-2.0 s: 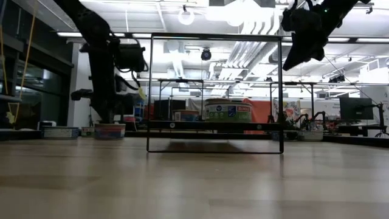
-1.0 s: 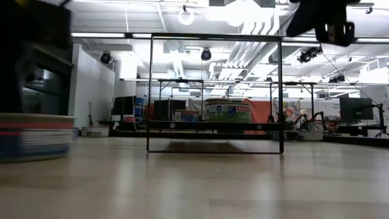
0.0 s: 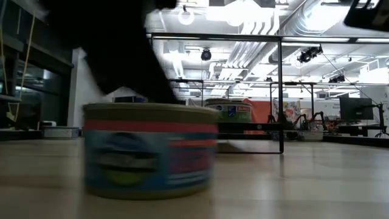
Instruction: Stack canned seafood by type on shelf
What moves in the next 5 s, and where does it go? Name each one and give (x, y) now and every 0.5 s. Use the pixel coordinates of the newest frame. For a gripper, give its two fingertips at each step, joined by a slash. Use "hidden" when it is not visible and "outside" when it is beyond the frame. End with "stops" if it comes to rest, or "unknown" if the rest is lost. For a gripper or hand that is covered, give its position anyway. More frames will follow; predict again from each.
blue and pink salmon can: (151, 151) (164, 151) (166, 151) (168, 151) (163, 134) (81, 116) (98, 117) (100, 118) (102, 118) (104, 118) (111, 119)
robot's left gripper: (171, 91)/(171, 91) (78, 6)/(78, 6) (129, 80)/(129, 80) (105, 94)/(105, 94) (104, 112)/(104, 112) (88, 133)/(88, 133) (61, 56)/(61, 56) outside outside outside (1, 8)/(1, 8)
robot's right gripper: outside (328, 70)/(328, 70) (261, 153)/(261, 153) (241, 138)/(241, 138) (227, 110)/(227, 110) (197, 22)/(197, 22) (212, 6)/(212, 6) outside (163, 25)/(134, 50) (158, 67)/(127, 69) (157, 106)/(122, 96)

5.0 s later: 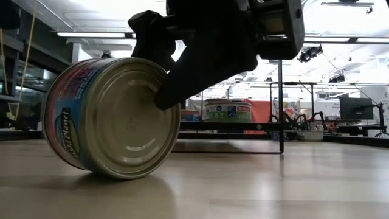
blue and pink salmon can: (111, 119) (127, 63) (245, 13) (355, 5) (312, 40) (241, 68) (194, 76) (189, 87) (184, 99) (185, 98) (181, 98)
robot's left gripper: (1, 8)/(1, 8) outside outside (93, 42)/(93, 42) (116, 25)/(116, 25) (134, 41)/(134, 41) (142, 76)/(142, 76) (145, 54)/(145, 54) stops
robot's right gripper: (157, 106)/(122, 96) (157, 67)/(137, 74) outside/(248, 3) outside (313, 21)/(318, 24) (234, 57)/(237, 60) (196, 75)/(197, 73) (185, 93)/(186, 88) (187, 96)/(187, 91) (188, 95)/(188, 90) (184, 96)/(184, 90)

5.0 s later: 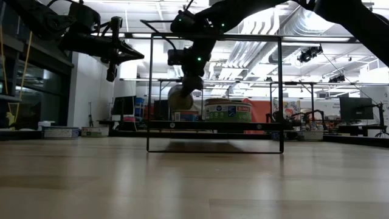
robot's left gripper: (145, 54)/(145, 54) (145, 53)/(145, 53) (145, 60)/(145, 60) (153, 73)/(153, 73) (153, 74)/(153, 74) (153, 73)/(153, 73) (145, 42)/(145, 42) (149, 30)/(149, 30) (139, 12)/(139, 12) outside outside
robot's right gripper: (184, 96)/(184, 90) (185, 96)/(185, 90) (186, 98)/(185, 90) (184, 98)/(184, 89) (185, 99)/(183, 91) (184, 98)/(183, 90) (177, 63)/(181, 64) (218, 49)/(214, 63) (298, 1)/(278, 28) outside outside

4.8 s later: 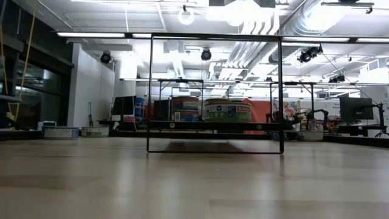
blue and pink salmon can: hidden hidden hidden (27, 151) (102, 150) (108, 150) (108, 150) (115, 149) (128, 131) (135, 110) (132, 114)
robot's left gripper: outside outside outside (51, 97)/(51, 97) outside outside (58, 89)/(58, 89) (53, 107)/(53, 107) (82, 109)/(82, 109) (141, 116)/(141, 116) (146, 116)/(146, 116)
robot's right gripper: outside outside outside outside outside (229, 107)/(229, 107) (222, 133)/(222, 133) (195, 161)/(195, 161) (187, 153)/(187, 153) (144, 47)/(144, 47) (141, 64)/(141, 64)

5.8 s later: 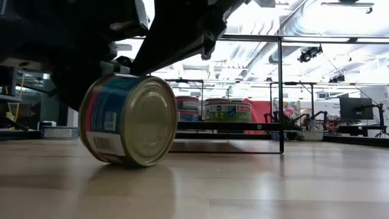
blue and pink salmon can: (128, 120) (129, 120) (127, 120) (125, 120) (122, 119) (119, 119) (117, 119) (115, 119) (115, 119) (165, 52) (241, 40)
robot's left gripper: (129, 129)/(129, 129) (103, 114)/(103, 114) (73, 100)/(73, 100) (132, 93)/(132, 93) (162, 94)/(162, 94) (163, 47)/(163, 47) outside outside outside outside outside
robot's right gripper: (135, 75)/(135, 75) (136, 50)/(136, 50) (205, 94)/(205, 94) (167, 100)/(167, 100) (189, 78)/(189, 78) (192, 28)/(192, 28) outside/(138, 10) (113, 35)/(129, 66) (118, 110)/(131, 112) (123, 45)/(127, 57) outside/(373, 21)

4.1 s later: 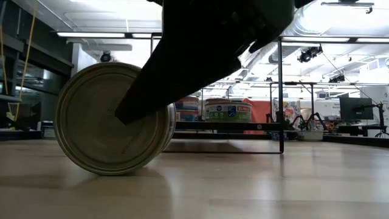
blue and pink salmon can: (115, 119) (178, 35) (259, 47) (344, 83) (269, 82) (237, 79) (223, 80) (218, 82) (218, 85) stops
robot's left gripper: outside outside outside outside outside (174, 15)/(174, 15) (157, 18)/(157, 18) (153, 26)/(153, 26) stops
robot's right gripper: (120, 120)/(132, 118) (151, 11)/(149, 30) outside outside (271, 82)/(269, 79) (237, 76)/(235, 71) (227, 88)/(225, 81) (218, 86)/(217, 79) (218, 89)/(217, 82) (218, 92)/(217, 86) (219, 89)/(218, 83)

